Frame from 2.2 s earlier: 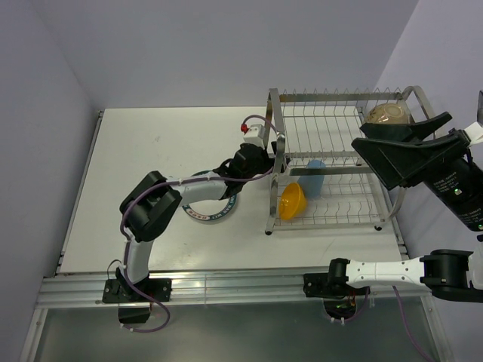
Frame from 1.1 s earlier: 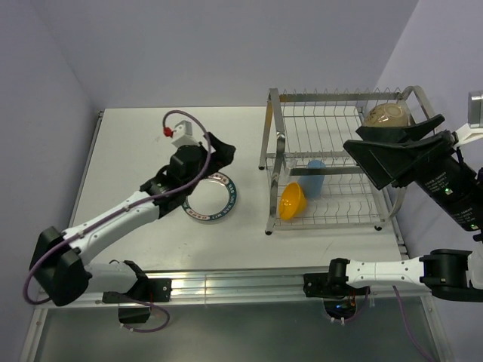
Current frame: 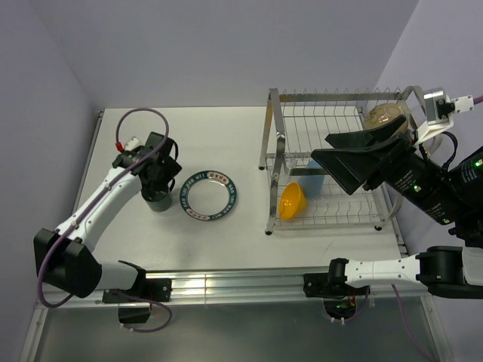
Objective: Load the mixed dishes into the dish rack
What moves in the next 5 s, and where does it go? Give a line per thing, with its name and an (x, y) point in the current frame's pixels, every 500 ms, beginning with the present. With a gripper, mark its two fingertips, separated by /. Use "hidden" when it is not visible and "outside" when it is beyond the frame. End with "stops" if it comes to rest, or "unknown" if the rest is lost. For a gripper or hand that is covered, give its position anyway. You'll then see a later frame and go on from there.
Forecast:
dark green mug: (157, 195) (157, 195) (157, 195) (154, 199) (151, 188) (153, 114) (168, 107) (153, 113) (145, 123) (142, 122) (142, 119)
robot's left gripper: (157, 191)/(174, 174) (144, 188)/(162, 175) (146, 195)/(160, 177) (157, 206)/(163, 190) (158, 189)/(159, 186) (157, 94)/(157, 91) (178, 107)/(178, 107) (163, 116)/(162, 118) (154, 129)/(153, 132) (157, 127)/(157, 130) (156, 125)/(156, 128)
robot's right gripper: (307, 147)/(321, 134) (302, 151)/(316, 137) (309, 153)/(323, 139) (307, 153)/(321, 139) (297, 147)/(313, 133) (226, 137)/(245, 130) (189, 160)/(200, 163) (189, 158)/(194, 163) (172, 148)/(177, 153) (147, 149)/(151, 151) (141, 152)/(146, 154)

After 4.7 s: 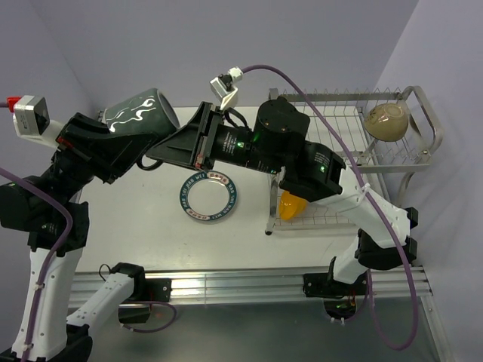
dark green mug: (141, 121) (143, 118) (155, 117) (176, 123) (250, 114) (315, 95) (303, 97) (261, 96) (241, 93) (232, 87) (224, 84)
robot's left gripper: (155, 127)/(155, 130) (157, 124)/(157, 127) (163, 117)/(161, 137) (149, 121)/(155, 127) (137, 143)/(149, 125) (168, 171)/(182, 151) (204, 129)/(208, 109) (218, 129)/(201, 105) (214, 106)/(185, 90) (219, 95)/(189, 82) (201, 77)/(199, 77)
robot's right gripper: (145, 150)/(149, 152) (143, 150)/(146, 152) (152, 148)/(156, 149) (172, 150)/(176, 151) (223, 132)/(226, 132) (281, 108)/(284, 108) (274, 118)/(276, 117) (241, 103)/(241, 103) (224, 99)/(223, 99) (217, 100)/(216, 100) (223, 95)/(222, 96)

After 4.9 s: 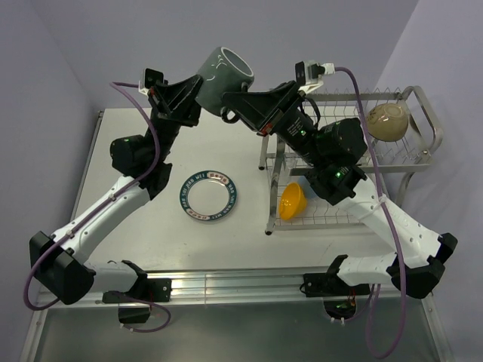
dark green mug: (223, 81) (231, 100) (234, 123) (228, 122) (225, 118) (227, 116) (234, 111) (277, 88) (316, 86) (336, 103) (339, 106)
robot's left gripper: (203, 77)/(200, 76) (215, 95)/(213, 94) (231, 117)/(231, 116) (226, 118)/(226, 117) (219, 113)/(218, 112) (221, 110)/(220, 109) (229, 123)/(220, 114) (179, 131)/(179, 112) (183, 190)/(203, 172) (181, 196)/(202, 180) (179, 201)/(201, 186)
robot's right gripper: (222, 95)/(221, 95) (228, 113)/(227, 116) (229, 138)/(243, 144) (231, 141)/(237, 143) (227, 139)/(228, 140) (219, 141)/(221, 142) (222, 139)/(224, 139) (243, 130)/(246, 130) (318, 101)/(323, 102) (331, 126)/(336, 126) (335, 126)/(339, 126)

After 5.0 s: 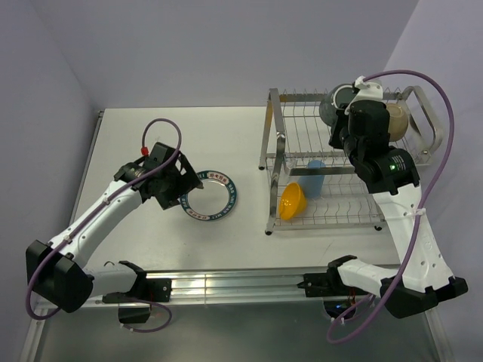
white plate with green rim: (208, 195) (208, 195) (208, 195) (208, 195) (208, 195) (208, 195) (216, 191) (205, 178) (192, 163) (176, 113) (186, 104)
robot's left gripper: (179, 201)/(201, 186) (173, 203)/(194, 187) (169, 205)/(190, 189) (169, 207)/(191, 192) (169, 212)/(191, 198) (171, 214)/(190, 200) (190, 195)/(196, 188) (193, 191)/(193, 191) (167, 170)/(167, 169) (138, 123)/(138, 123) (144, 113)/(144, 113)
robot's right gripper: (334, 126)/(339, 127) (336, 128)/(340, 129) (332, 130)/(340, 131) (326, 125)/(349, 129) (332, 114)/(356, 119) (350, 105)/(373, 110) (353, 110)/(376, 114) (348, 108)/(368, 111) (307, 93)/(322, 91) (238, 109)/(251, 107) (228, 113)/(237, 109)

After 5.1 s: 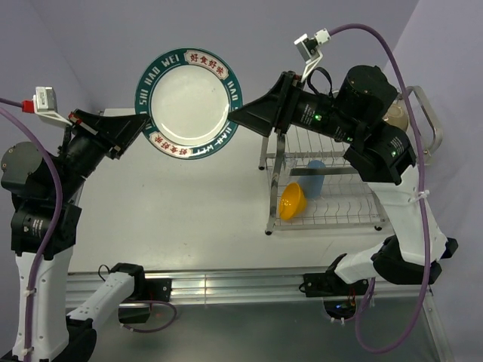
white plate with green rim: (189, 103) (195, 103) (240, 99) (337, 76) (318, 85) (324, 94) (318, 102) (313, 107) (316, 108) (326, 110) (328, 108)
robot's left gripper: (146, 113)/(146, 113) (148, 117)/(148, 117) (143, 137)/(153, 114) (144, 165)/(159, 139) (153, 167)/(168, 144) (159, 166)/(175, 145) (164, 166)/(180, 146) (164, 172)/(180, 151) stops
robot's right gripper: (227, 114)/(236, 109) (222, 106)/(222, 106) (272, 103)/(273, 103) (359, 95)/(360, 96) (339, 97)/(340, 98) (343, 104)/(345, 105) (334, 109)/(335, 110) (327, 114)/(329, 114) (329, 113)/(330, 113) (343, 116)/(345, 117) (347, 114)/(348, 114)

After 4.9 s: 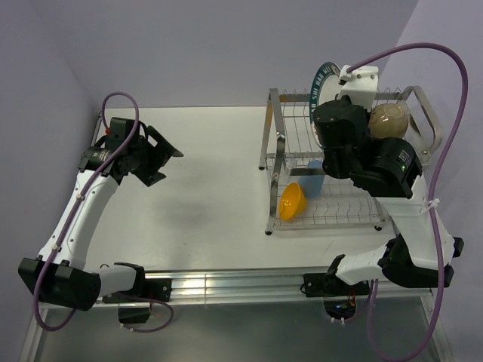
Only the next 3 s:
white plate with green rim: (329, 108) (323, 113) (324, 118) stops
robot's left gripper: (165, 175)/(181, 154) (165, 175)/(181, 154) (165, 175)/(181, 155) (166, 177)/(182, 156) (172, 168)/(189, 149) (173, 167)/(192, 149) (177, 169)/(196, 151)
robot's right gripper: (347, 114)/(348, 114) (340, 117)/(341, 117) (326, 119)/(344, 120) (318, 112)/(358, 116) (301, 107)/(342, 106) (284, 123)/(322, 119) (305, 134)/(343, 133)

